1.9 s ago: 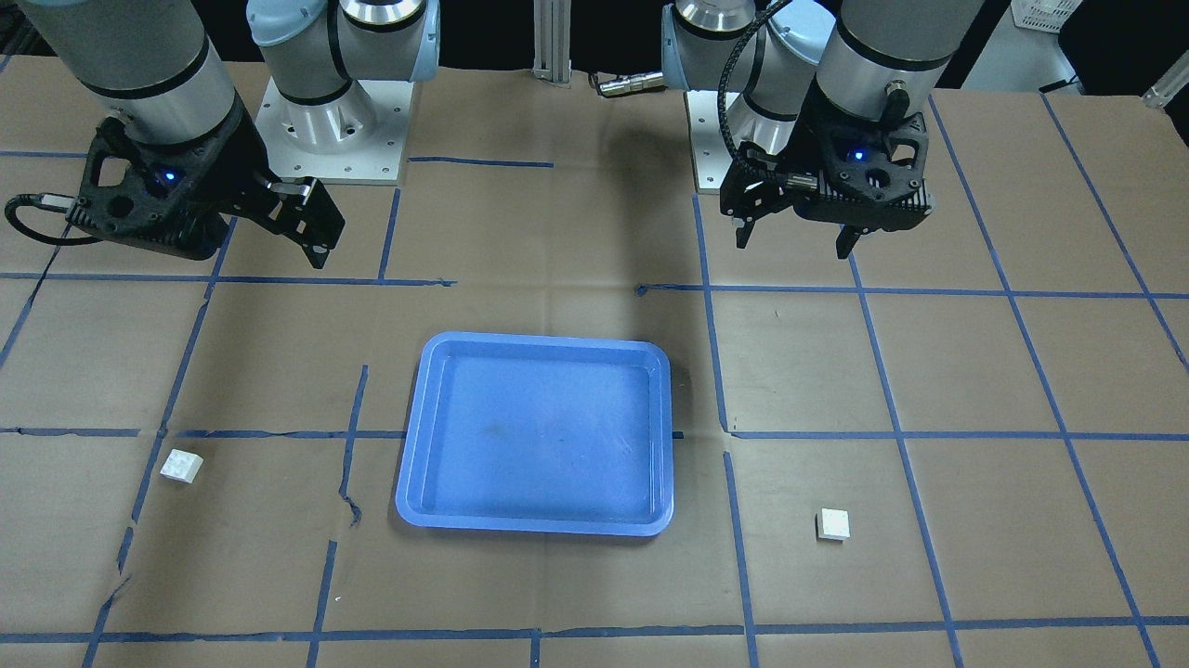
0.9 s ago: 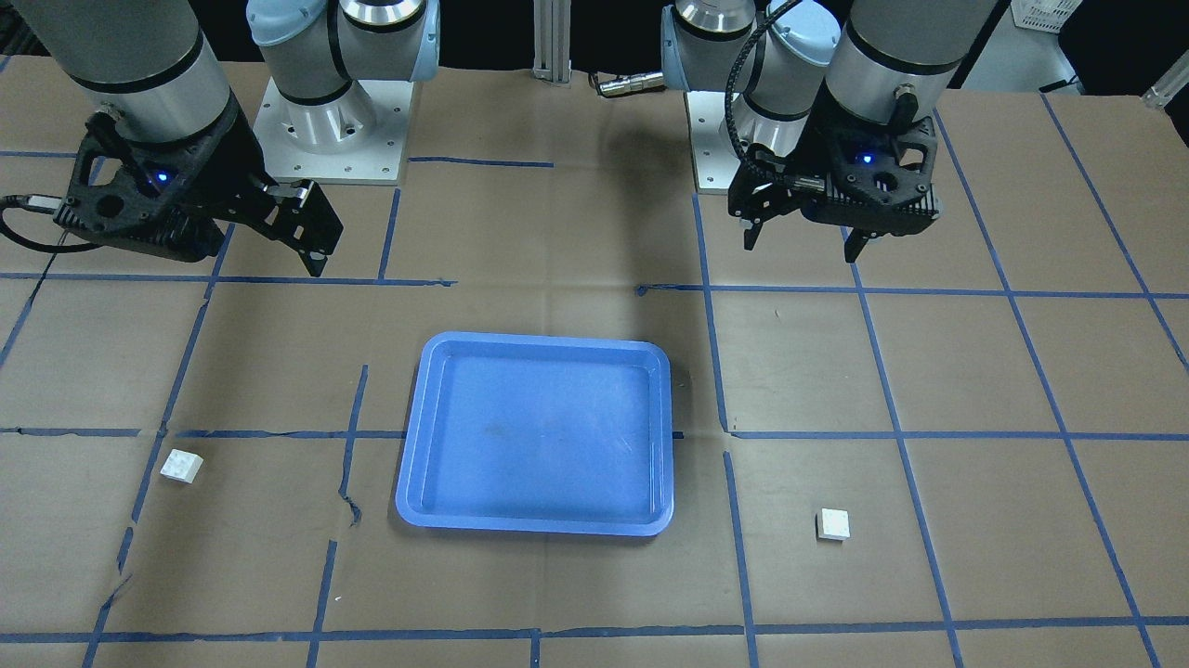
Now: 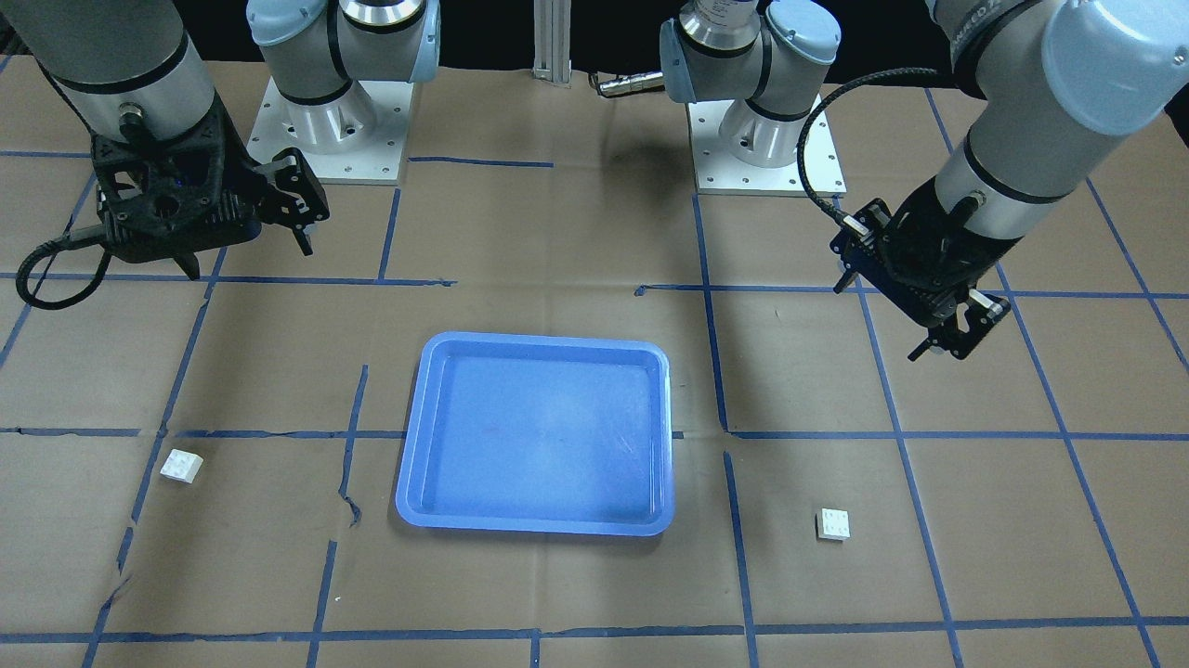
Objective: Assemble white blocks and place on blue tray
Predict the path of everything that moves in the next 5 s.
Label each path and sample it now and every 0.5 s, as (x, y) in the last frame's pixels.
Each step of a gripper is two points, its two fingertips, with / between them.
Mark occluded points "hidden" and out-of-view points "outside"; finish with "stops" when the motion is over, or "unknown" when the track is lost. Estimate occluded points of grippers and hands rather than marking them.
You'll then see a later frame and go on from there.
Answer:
small white block: (832, 525) (832, 525) (832, 525) (832, 525) (831, 524) (825, 521) (795, 512) (725, 486) (621, 445) (583, 429) (564, 421)
robot's left gripper: (908, 357)/(842, 296) (913, 469)/(884, 393) (902, 526)/(897, 453) (858, 555)/(858, 487) (841, 556)/(843, 494) (838, 540)/(839, 515) (836, 536)/(837, 510) (736, 508)/(739, 481) (627, 463)/(631, 437) (567, 435)/(571, 411) (562, 426)/(566, 402)
robot's right gripper: (301, 249)/(199, 272) (206, 246)/(119, 307) (87, 241)/(19, 319) (49, 279)/outside (79, 351)/(30, 432) (152, 389)/(110, 461) (178, 420)/(140, 487) (189, 434)/(151, 500) (189, 436)/(151, 500) (191, 441)/(159, 495) (186, 455)/(168, 486)

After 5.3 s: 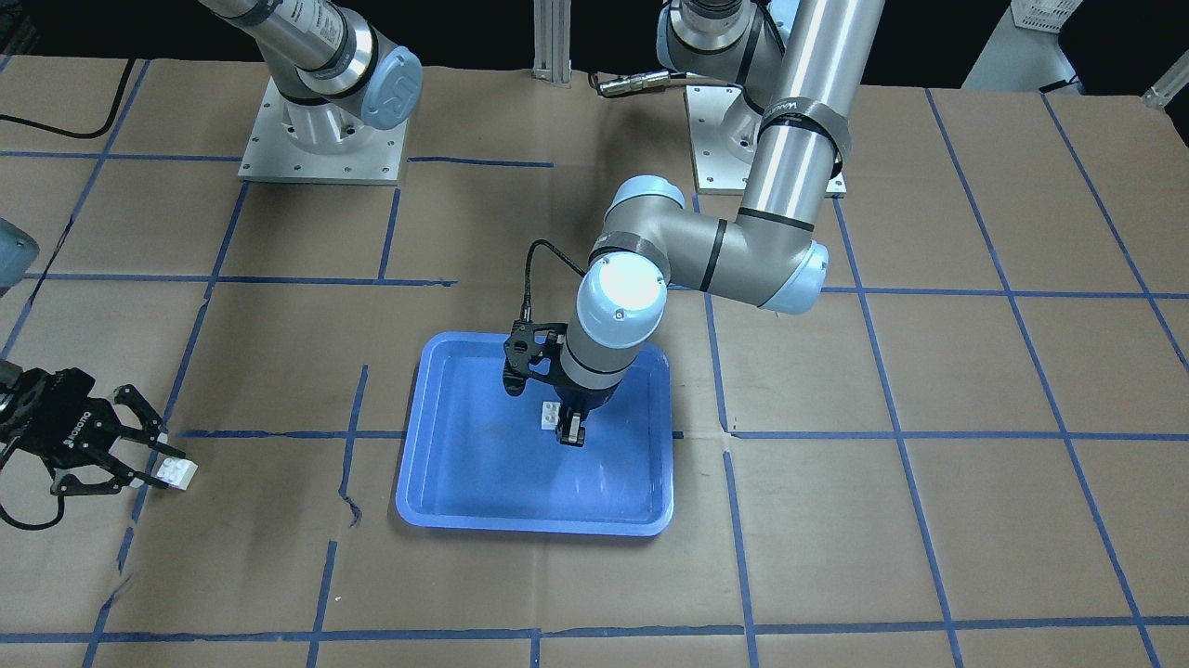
small white block: (176, 471) (158, 463) (170, 451) (259, 434) (348, 416) (418, 411) (485, 409) (504, 413) (511, 420) (518, 419) (524, 416)
robot's left gripper: (561, 430)/(565, 407) (559, 435)/(563, 405) (564, 440)/(571, 379) (610, 404)/(611, 336) (682, 338)/(669, 265) (758, 279)/(711, 213) (789, 265)/(710, 222) (798, 259)/(708, 240) (811, 257)/(720, 246) stops
robot's right gripper: (181, 459)/(166, 485) (150, 463)/(133, 489) (165, 435)/(148, 463) (248, 423)/(236, 451) (351, 403)/(348, 430) (439, 401)/(436, 427) (494, 393)/(491, 418) (506, 400)/(502, 424) (514, 408)/(510, 431) (522, 405)/(518, 428) (527, 402)/(525, 425)

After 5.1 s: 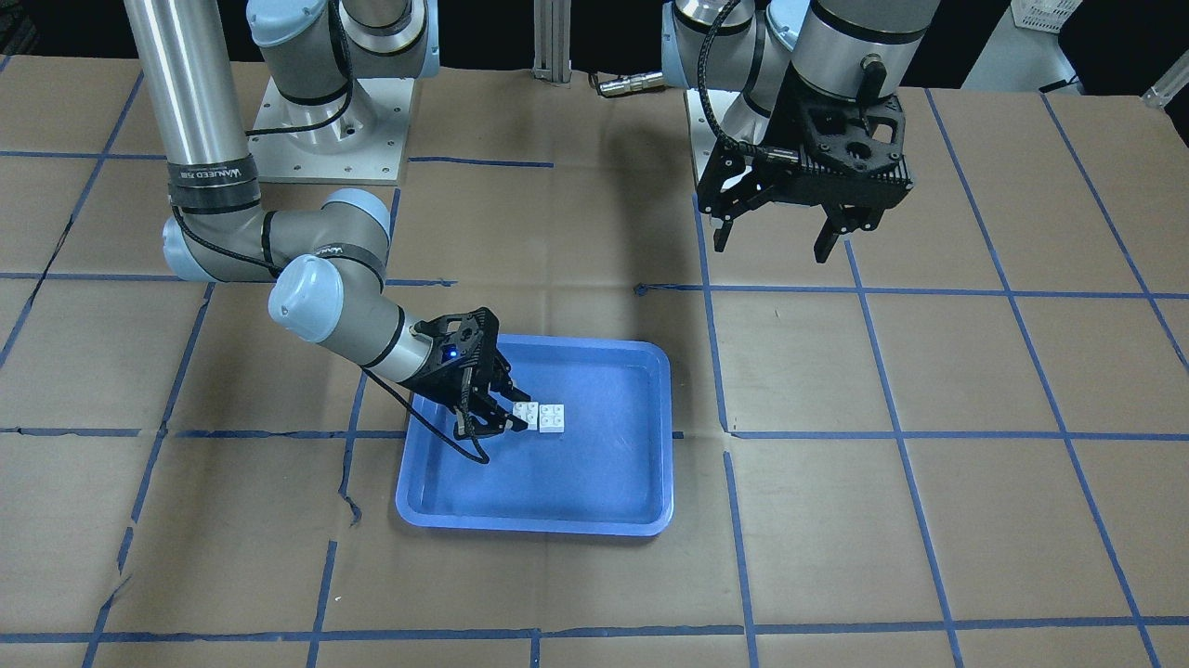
robot's right gripper: (527, 402)/(525, 425) (527, 402)/(525, 425) (529, 402)/(526, 425) (529, 402)/(527, 425) (530, 400)/(528, 427) (525, 384)/(518, 444) (509, 396)/(487, 459) (482, 388)/(435, 445) (445, 381)/(379, 423) (420, 360)/(341, 376) (380, 336)/(293, 338)

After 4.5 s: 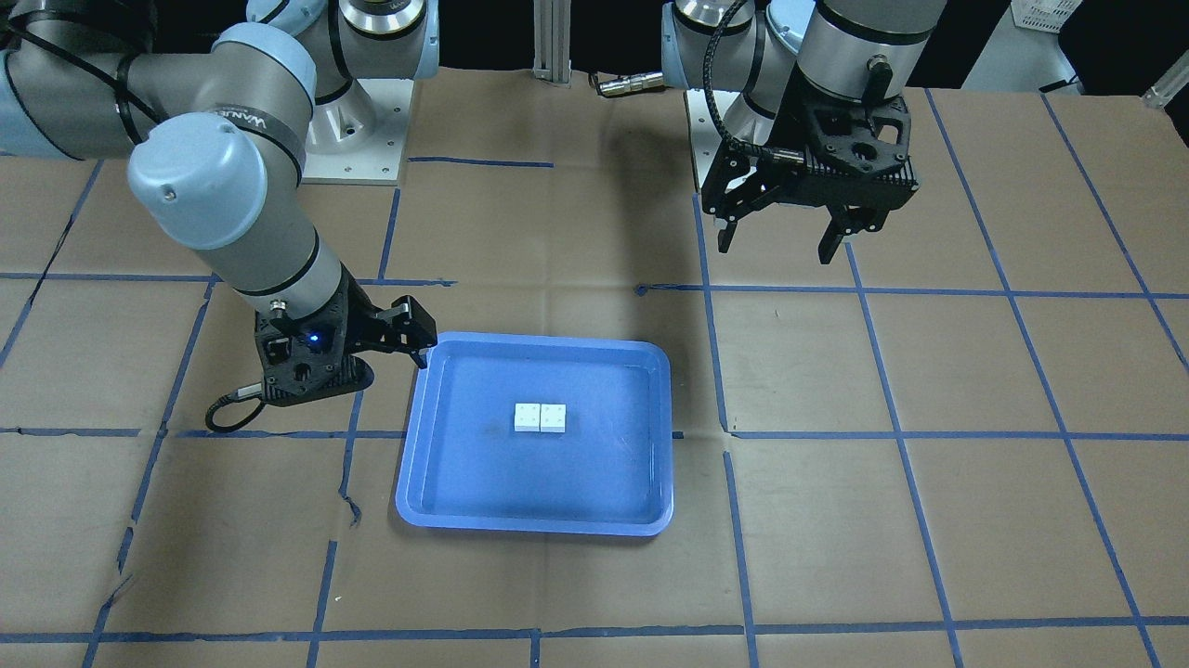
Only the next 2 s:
robot's right gripper: (422, 362)/(344, 380) (383, 338)/(296, 341) (335, 299)/(241, 293) (315, 263)/(218, 248) (324, 262)/(228, 247)

